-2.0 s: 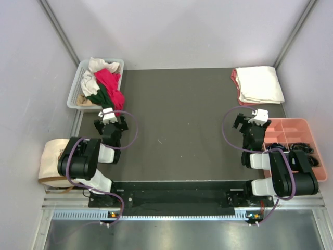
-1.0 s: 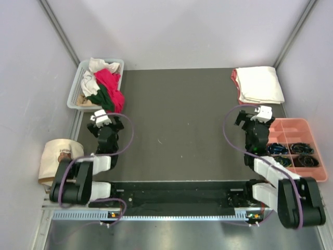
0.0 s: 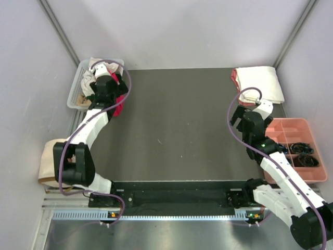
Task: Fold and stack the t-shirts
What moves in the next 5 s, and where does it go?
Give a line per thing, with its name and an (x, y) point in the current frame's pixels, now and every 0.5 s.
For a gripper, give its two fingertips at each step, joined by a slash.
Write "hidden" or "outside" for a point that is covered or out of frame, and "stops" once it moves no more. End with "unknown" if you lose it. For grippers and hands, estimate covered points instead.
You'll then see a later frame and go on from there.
red t-shirt: (111, 89) (111, 89) (111, 89) (111, 90) (110, 87) (108, 76) (150, 78) (185, 93) (201, 129) (191, 130) (191, 131)
robot's left gripper: (106, 91)/(122, 84) (104, 84)/(119, 80) (107, 82)/(119, 79) (106, 84)/(106, 84) (103, 70)/(103, 70) (107, 38)/(107, 38) (143, 23)/(143, 23) (201, 48)/(201, 48) (167, 85)/(167, 85) (153, 91)/(153, 91) (157, 92)/(157, 92)
robot's right gripper: (236, 115)/(254, 122) (232, 121)/(251, 127) (232, 121)/(250, 127) (232, 121)/(250, 127) (231, 121)/(249, 128) (229, 121)/(246, 128) (227, 123)/(245, 130) (226, 125)/(243, 132) (226, 125)/(242, 132) (225, 126)/(242, 133) (216, 125)/(232, 130)

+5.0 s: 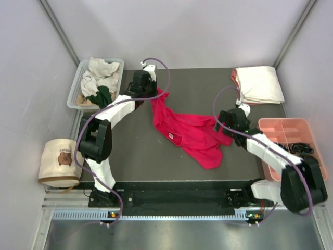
red t-shirt: (191, 131) (191, 131) (191, 132) (193, 112) (197, 113) (205, 128) (195, 130) (191, 114) (194, 129) (186, 139) (185, 129)
robot's left gripper: (157, 92)/(157, 92) (156, 93)/(156, 93) (154, 97)/(154, 97) (148, 81)/(148, 81) (139, 85)/(139, 85) (138, 103)/(138, 103) (154, 95)/(154, 95) (138, 78)/(138, 78) (133, 85)/(133, 85) (162, 94)/(162, 94) (162, 85)/(166, 86)
robot's right gripper: (217, 126)/(233, 132) (207, 119)/(220, 122) (211, 118)/(211, 118) (240, 86)/(240, 86) (258, 97)/(258, 97) (286, 108)/(286, 108) (241, 106)/(241, 106) (261, 92)/(261, 92) (271, 99)/(271, 99) (230, 121)/(230, 121) (230, 112)/(232, 113)

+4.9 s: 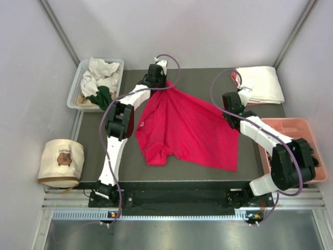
robot's left gripper: (164, 85)/(165, 86) (148, 86)/(163, 87) (142, 111)/(159, 112) (130, 130)/(147, 128) (137, 131)/(141, 131) (130, 134)/(143, 131) (136, 135)/(138, 135) (132, 127)/(132, 127) (125, 115)/(125, 115) (127, 105)/(127, 105) (129, 108)/(129, 108)
robot's right gripper: (231, 113)/(231, 113) (225, 106)/(242, 113) (224, 116)/(241, 122) (222, 124)/(240, 129) (223, 124)/(240, 129) (223, 125)/(240, 131) (222, 126)/(239, 131) (222, 126)/(239, 131) (221, 126)/(238, 131) (218, 129)/(234, 135) (216, 124)/(232, 129)

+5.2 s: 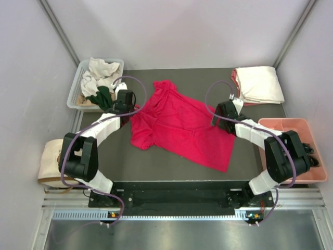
robot's right gripper: (216, 122)/(231, 127) (219, 123)/(232, 128) (221, 126)/(232, 131) (227, 128)/(227, 128) (234, 112)/(234, 112) (230, 111)/(244, 118) (235, 136)/(246, 143) (232, 149)/(243, 156) (231, 152)/(240, 157) (232, 151)/(235, 153) (233, 151)/(233, 151)

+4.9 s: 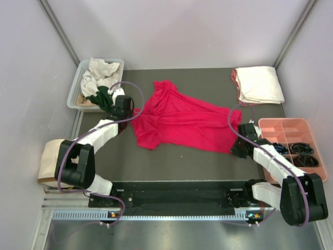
red t-shirt: (182, 121) (182, 118) (180, 114) (177, 117) (174, 123) (171, 128) stops
robot's left gripper: (127, 115)/(127, 115) (127, 98)/(127, 98) (122, 89)/(122, 89) (116, 89)/(116, 89) (116, 99)/(116, 99) (126, 100)/(126, 100) (116, 88)/(132, 83) (133, 119)/(149, 115) (133, 141)/(143, 137) (133, 142)/(140, 140) (137, 142)/(137, 142)
robot's right gripper: (233, 152)/(233, 152) (235, 148)/(235, 148) (237, 148)/(237, 148) (240, 144)/(240, 144) (239, 145)/(239, 145) (239, 144)/(239, 144) (238, 144)/(238, 144) (236, 144)/(236, 144) stops

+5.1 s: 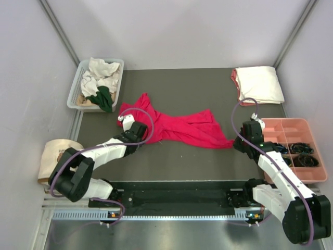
red t-shirt: (170, 126) (171, 113) (178, 110) (181, 117) (183, 127) (183, 126) (182, 123) (183, 106) (181, 69) (180, 106) (182, 107)
robot's left gripper: (137, 141)/(137, 141) (131, 84)/(131, 84) (102, 71)/(102, 71) (91, 76)/(91, 76) (121, 76)/(121, 76) (92, 87)/(92, 87) (100, 79)/(100, 79) (131, 24)/(131, 24) (118, 48)/(118, 48) (135, 136)/(135, 136) (126, 135)/(126, 135)
robot's right gripper: (235, 144)/(235, 144) (246, 113)/(246, 113) (268, 100)/(268, 100) (271, 105)/(271, 105) (258, 107)/(258, 107) (285, 109)/(285, 109) (277, 105)/(277, 105) (249, 71)/(249, 71) (247, 87)/(247, 87) (233, 137)/(233, 137) (235, 144)/(235, 144)

